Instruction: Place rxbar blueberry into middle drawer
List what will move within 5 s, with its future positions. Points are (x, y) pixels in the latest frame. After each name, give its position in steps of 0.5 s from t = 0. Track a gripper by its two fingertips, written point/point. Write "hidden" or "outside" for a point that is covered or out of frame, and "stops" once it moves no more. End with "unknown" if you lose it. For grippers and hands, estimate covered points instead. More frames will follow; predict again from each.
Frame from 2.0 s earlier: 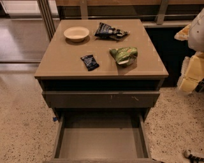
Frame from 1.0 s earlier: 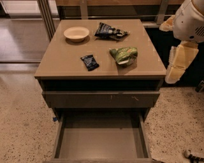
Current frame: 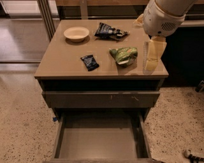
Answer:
robot gripper with yellow fingers: (147, 73)/(134, 25) (145, 72)/(131, 25) (139, 70)/(124, 24) (128, 69)/(112, 26) (117, 68)/(99, 29) (112, 73)/(96, 36) (109, 74)/(96, 38) (104, 71)/(90, 37) (100, 68)/(84, 36) (95, 68)/(79, 38) (92, 74)/(76, 45)

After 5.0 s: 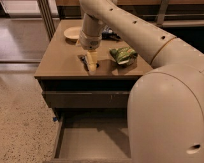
dark blue RXBAR snack bar: (90, 63) (90, 63) (90, 63) (90, 63) (90, 63) (91, 64) (93, 64) (96, 66) (99, 67) (98, 66) (95, 64)
robot gripper with yellow fingers: (92, 74)/(76, 45) (93, 74)/(78, 45) (97, 74)/(82, 45) (97, 75)/(82, 46) (96, 75)/(82, 48) (94, 74)/(83, 53) (92, 72)/(85, 59) (91, 71)/(86, 63) (90, 70)/(87, 65) (89, 68)/(86, 64) (86, 63)/(84, 60)

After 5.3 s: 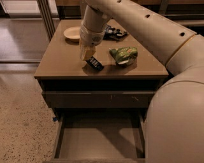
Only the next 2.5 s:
dark blue RXBAR snack bar: (94, 63) (94, 66) (93, 68) (82, 125) (79, 143) (79, 143)
robot gripper with yellow fingers: (84, 60)/(82, 57) (85, 61)/(83, 58) (86, 62)/(84, 59) (85, 69)/(83, 66) (85, 71)/(83, 68) (84, 72)/(83, 68)

